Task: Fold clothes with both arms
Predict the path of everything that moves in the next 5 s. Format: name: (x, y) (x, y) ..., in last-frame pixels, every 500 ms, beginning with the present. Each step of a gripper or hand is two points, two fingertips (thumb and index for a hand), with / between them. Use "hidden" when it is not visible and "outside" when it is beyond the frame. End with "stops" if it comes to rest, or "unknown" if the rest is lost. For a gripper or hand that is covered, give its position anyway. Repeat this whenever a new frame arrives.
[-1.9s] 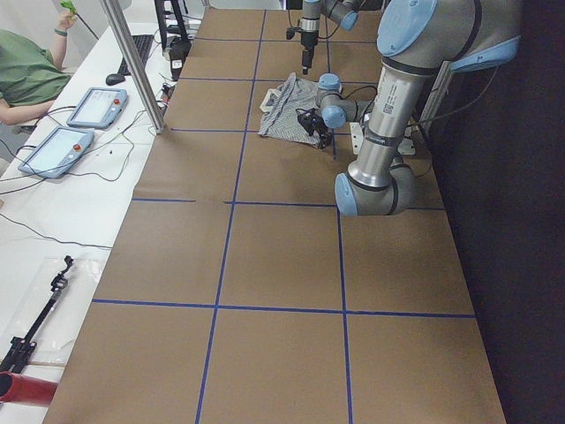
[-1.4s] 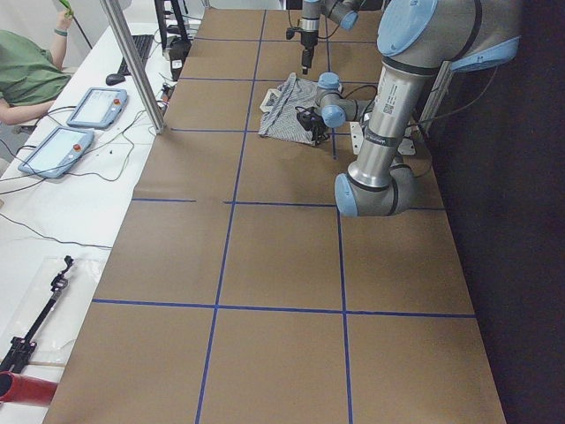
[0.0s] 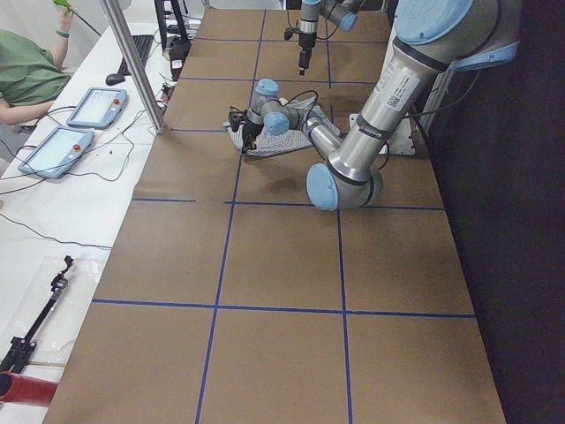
striped shirt: (278, 130) (271, 132) (264, 133) stops
green-handled reacher stick: (79, 18) (79, 19) (79, 20) (79, 21) (78, 23) (74, 24) (71, 25) (67, 26) (64, 26) (60, 27) (55, 30)
person's raised hand: (66, 9)/(72, 11) (67, 9)/(73, 12) (68, 10)/(73, 13) (67, 10)/(72, 13) (66, 11)/(71, 13) (58, 10)/(64, 12) (50, 9)/(57, 11) (44, 9)/(51, 10) (41, 10)/(49, 12) (39, 13)/(47, 14) (36, 16)/(45, 17)
robot's left gripper: (243, 153)/(243, 152) (215, 143)/(215, 143) (207, 142)/(208, 138) (210, 144)/(212, 127) (230, 149)/(232, 131) (247, 144)/(249, 126) (255, 143)/(256, 125) stops
robot's right gripper: (302, 76)/(306, 70) (301, 76)/(305, 70) (297, 79)/(301, 72) (292, 84)/(295, 77) (292, 94)/(294, 85) (299, 110)/(299, 98) (302, 121)/(301, 107) (303, 120)/(302, 106) (303, 117)/(301, 102) (303, 106)/(301, 91) (296, 104)/(293, 90)

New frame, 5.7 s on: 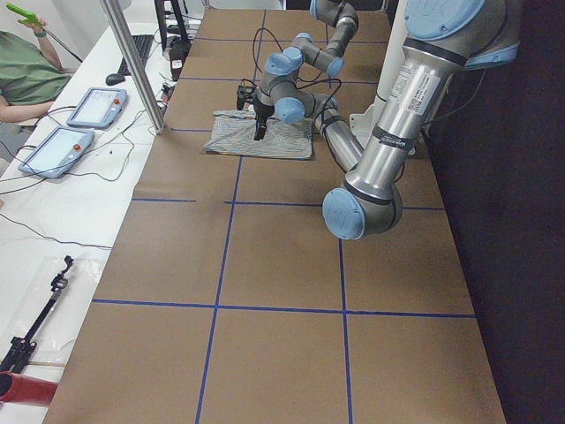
green-handled reacher stick: (49, 34) (48, 34) (47, 34) (54, 32) (60, 30) (65, 28) stops
person's raised hand: (32, 21)/(41, 20) (32, 22)/(41, 21) (32, 22)/(42, 22) (37, 17)/(45, 17) (42, 12)/(49, 13) (46, 8)/(51, 10) (46, 7)/(51, 9) (46, 7)/(51, 9) (48, 8)/(54, 10) stops
robot's left gripper: (256, 140)/(257, 121) (256, 140)/(257, 121) (257, 139)/(258, 121) (257, 140)/(258, 121) (257, 139)/(257, 120) (257, 138)/(258, 120) (257, 139)/(258, 120) (257, 139)/(257, 121) (257, 139)/(258, 121) (258, 140)/(258, 122) (287, 148)/(280, 131)
robot's right gripper: (285, 118)/(281, 103) (286, 118)/(283, 103) (287, 118)/(284, 103) (287, 116)/(283, 101) (287, 102)/(282, 87) (279, 98)/(275, 84) (256, 116)/(253, 102) (254, 118)/(250, 103) (252, 103)/(247, 89) (250, 89)/(245, 76) (261, 89)/(259, 78)

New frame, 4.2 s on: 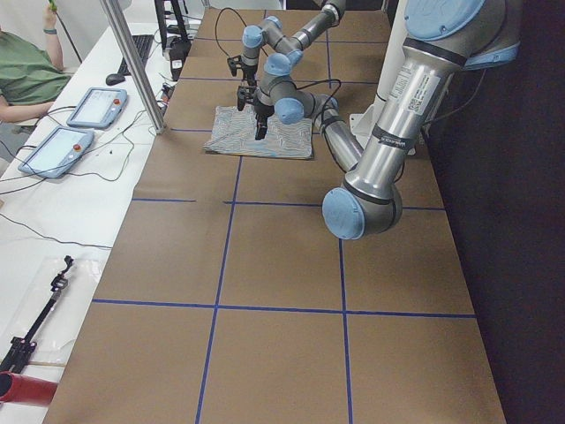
green-handled reacher stick: (64, 30) (66, 29) (67, 27) (69, 27) (71, 27) (71, 27) (70, 27) (71, 26) (73, 25) stops
person's raised hand: (49, 9)/(55, 11) (50, 8)/(55, 10) (51, 8)/(56, 10) (53, 8)/(58, 10) (60, 8)/(65, 11) (59, 8)/(65, 10) (58, 7)/(64, 9) (59, 8)/(65, 10) (62, 9)/(68, 11) (64, 10)/(70, 13) (59, 7)/(65, 10)
robot's left gripper: (257, 139)/(258, 121) (262, 142)/(261, 124) (297, 150)/(289, 134) (306, 158)/(295, 145) (307, 160)/(296, 148) (308, 160)/(297, 148) (310, 160)/(299, 148) (311, 160)/(302, 149) (308, 155)/(306, 153) (308, 150)/(308, 150) (313, 146)/(313, 146)
robot's right gripper: (251, 94)/(246, 81) (252, 89)/(247, 76) (266, 90)/(264, 79) (271, 92)/(270, 81) (272, 92)/(270, 82) (272, 92)/(270, 82) (272, 92)/(271, 82) (272, 92)/(271, 82) (272, 92)/(271, 82) (273, 93)/(272, 83) (287, 103)/(291, 93)

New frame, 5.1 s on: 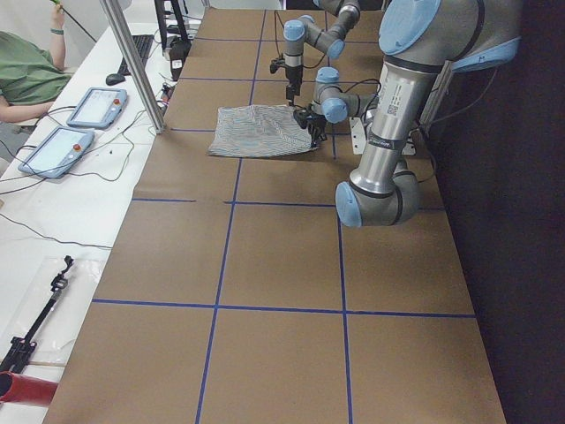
robot's left gripper: (314, 146)/(313, 146) (314, 147)/(314, 146) (314, 146)/(314, 146) (315, 146)/(315, 145) (315, 146)/(315, 145) (315, 145)/(315, 145) (315, 145)/(315, 145) (316, 143)/(316, 143) (321, 141)/(321, 141) (336, 137)/(336, 136) (333, 136)/(333, 136)
robot's right gripper: (292, 107)/(298, 97) (299, 117)/(311, 109) (300, 119)/(313, 111) (303, 121)/(315, 112) (304, 121)/(315, 113) (306, 121)/(313, 116) (307, 120)/(311, 118) (308, 119)/(309, 118) (310, 116)/(311, 115) (322, 115)/(323, 114) (318, 112)/(319, 111)

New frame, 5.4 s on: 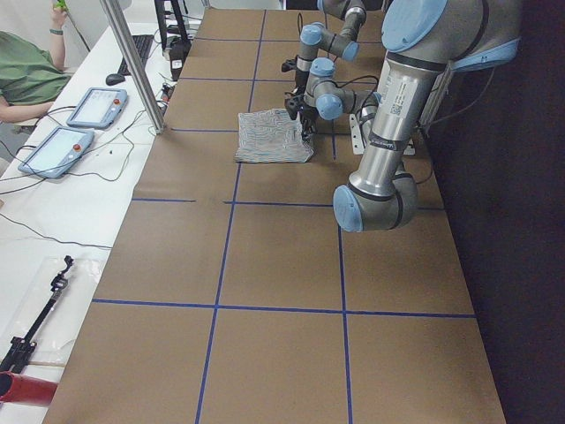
striped shirt: (274, 136) (270, 135) (266, 134) (262, 133) stops
robot's left gripper: (305, 136)/(305, 136) (293, 141)/(292, 140) (257, 149)/(257, 147) (238, 162)/(234, 149) (235, 161)/(231, 143) (221, 174)/(221, 154) (195, 207)/(204, 185) (204, 256)/(219, 230) (224, 289)/(237, 261) (235, 299)/(246, 270) (239, 304)/(253, 275)
robot's right gripper: (299, 109)/(300, 109) (285, 113)/(286, 112) (252, 115)/(253, 115) (227, 109)/(237, 105) (226, 107)/(236, 100) (229, 90)/(233, 79) (243, 42)/(242, 32) (267, 12)/(266, 5) (277, 10)/(278, 4) (281, 12)/(281, 5) (283, 10)/(282, 3)

